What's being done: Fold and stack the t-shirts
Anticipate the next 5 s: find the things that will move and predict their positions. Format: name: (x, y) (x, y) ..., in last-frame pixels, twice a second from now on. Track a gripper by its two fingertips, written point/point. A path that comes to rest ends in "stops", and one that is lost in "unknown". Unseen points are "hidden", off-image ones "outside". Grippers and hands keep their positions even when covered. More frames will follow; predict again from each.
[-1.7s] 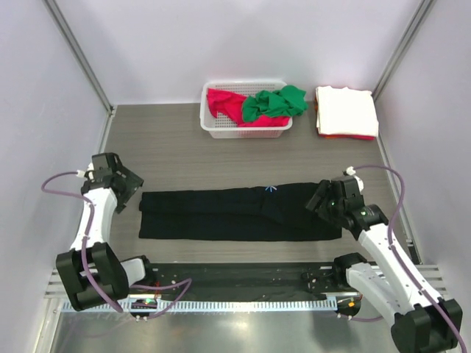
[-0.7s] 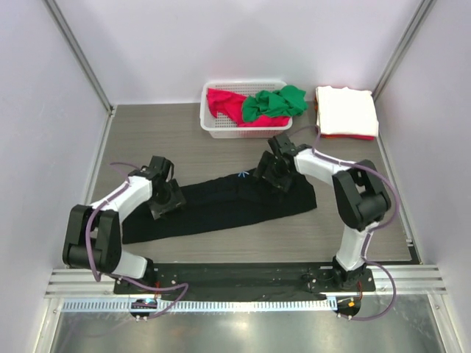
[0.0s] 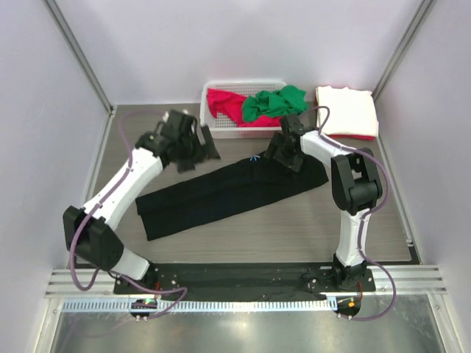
black t-shirt: (233, 194) (233, 192) (233, 190) (233, 190) (233, 189) (238, 182) (243, 176) (247, 171) (249, 172) (249, 172) (251, 179)
white plastic basket: (247, 109) (246, 109) (211, 111) (152, 116) (135, 116) stops
red t-shirt: (243, 110) (242, 110) (207, 113) (147, 118) (131, 120) stops
green t-shirt: (274, 103) (274, 103) (238, 103) (176, 104) (160, 104) stops
robot's left gripper: (196, 168)/(219, 159) (195, 131)/(211, 125) (195, 125)/(198, 124) (92, 149)/(107, 137) (90, 132)/(109, 116) (152, 197)/(171, 188) (179, 225)/(197, 218) (256, 239)/(277, 235) (217, 201)/(239, 197) (193, 224)/(213, 221) (194, 241)/(209, 237)
robot's right gripper: (266, 163)/(285, 172) (279, 166)/(302, 174) (285, 181)/(309, 188) (285, 192)/(308, 199) (279, 187)/(302, 195) (275, 175)/(295, 184) (263, 133)/(282, 142) (256, 120)/(273, 128) (270, 145)/(292, 153) (260, 230)/(280, 236) (265, 246)/(265, 246)

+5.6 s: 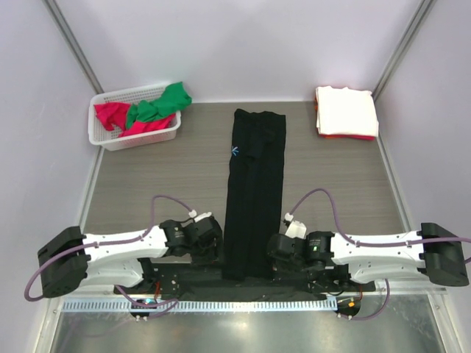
black t-shirt: (255, 194) (255, 194) (256, 190) (257, 174) (258, 165) stops
robot's left gripper: (210, 265)/(226, 263) (224, 267)/(229, 266) (234, 249)/(234, 249) (228, 207)/(228, 207) (234, 185)/(234, 185) (234, 168)/(234, 168) (233, 171)/(234, 171) (219, 153)/(236, 148) (224, 189)/(237, 185) (239, 205)/(248, 202) (236, 179)/(256, 175)
robot's right gripper: (272, 269)/(272, 269) (275, 269)/(275, 269) (275, 259)/(275, 259) (284, 212)/(285, 212) (287, 190)/(287, 191) (283, 172)/(283, 172) (280, 172)/(281, 172) (266, 150)/(287, 155) (241, 170)/(259, 174) (248, 164)/(265, 168) (248, 129)/(268, 132)

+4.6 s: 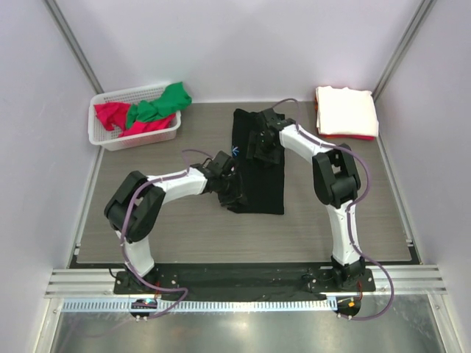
black t-shirt: (258, 163) (257, 163) (257, 163) (257, 163) (257, 163) (253, 170) (248, 180) (246, 185) (245, 183) (244, 176) (244, 174)
robot's left gripper: (238, 206)/(247, 203) (233, 170)/(254, 166) (207, 201)/(230, 198) (214, 205)/(235, 202) (224, 205)/(239, 202) (233, 206)/(233, 206) (230, 214)/(230, 213) (220, 192)/(221, 192) (214, 168)/(215, 168) (214, 156)/(215, 155) (202, 150)/(213, 141)
robot's right gripper: (248, 163)/(265, 167) (253, 128)/(274, 131) (276, 200)/(296, 207) (273, 211)/(289, 219) (271, 209)/(279, 213) (276, 212)/(277, 212) (286, 215)/(287, 216) (284, 189)/(285, 190) (273, 162)/(274, 162) (266, 148)/(266, 148) (259, 135)/(280, 142)

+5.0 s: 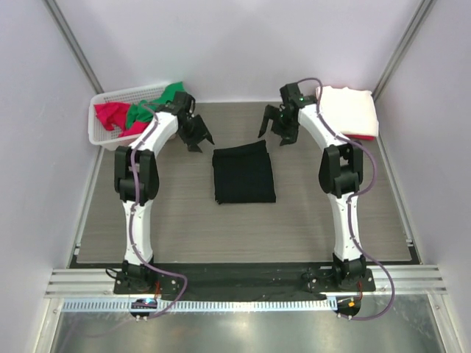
black t-shirt: (244, 174) (244, 174) (244, 176) (244, 180) (244, 181) (246, 180) (246, 179) (247, 179) (245, 179) (251, 175) (283, 153)
robot's left gripper: (203, 151)/(214, 143) (221, 167)/(233, 161) (230, 201)/(237, 197) (203, 195)/(218, 191) (230, 163)/(242, 160) (214, 168)/(223, 164) (205, 162)/(217, 158) (182, 179)/(197, 175) (167, 197)/(183, 194) (162, 201)/(177, 198) (156, 198)/(171, 194)
robot's right gripper: (259, 137)/(280, 144) (255, 160)/(261, 163) (262, 200)/(264, 201) (280, 201)/(285, 203) (255, 147)/(258, 149) (266, 162)/(269, 164) (264, 153)/(282, 162) (269, 167)/(286, 174) (267, 165)/(269, 166) (273, 158)/(273, 158) (298, 132)/(299, 132)

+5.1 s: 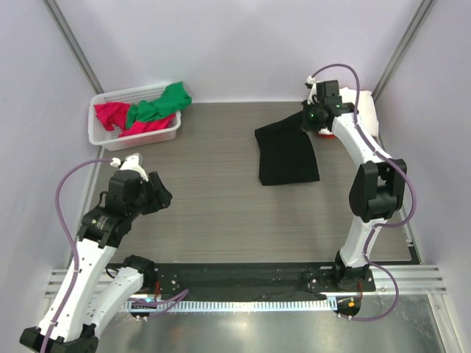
black t-shirt: (288, 150) (334, 112) (341, 99) (346, 98) (349, 102) (352, 107) (353, 108) (353, 106) (351, 104) (352, 108) (352, 109)
robot's left gripper: (156, 198)/(170, 194) (156, 199)/(170, 195) (157, 199)/(169, 195) (158, 200)/(170, 196) (157, 200)/(169, 196) (156, 200)/(168, 196) (153, 199)/(165, 194) (151, 198)/(164, 194) (150, 198)/(162, 193) (144, 198)/(161, 191) (135, 199)/(161, 188)
robot's right gripper: (302, 128)/(303, 128) (337, 91)/(337, 91) (352, 72)/(352, 72) (358, 77)/(359, 77) (367, 80)/(367, 80) (361, 94)/(379, 100) (367, 68)/(388, 79) (331, 77)/(348, 85) (317, 76)/(334, 82) (321, 19)/(341, 27) (278, 130)/(297, 135)

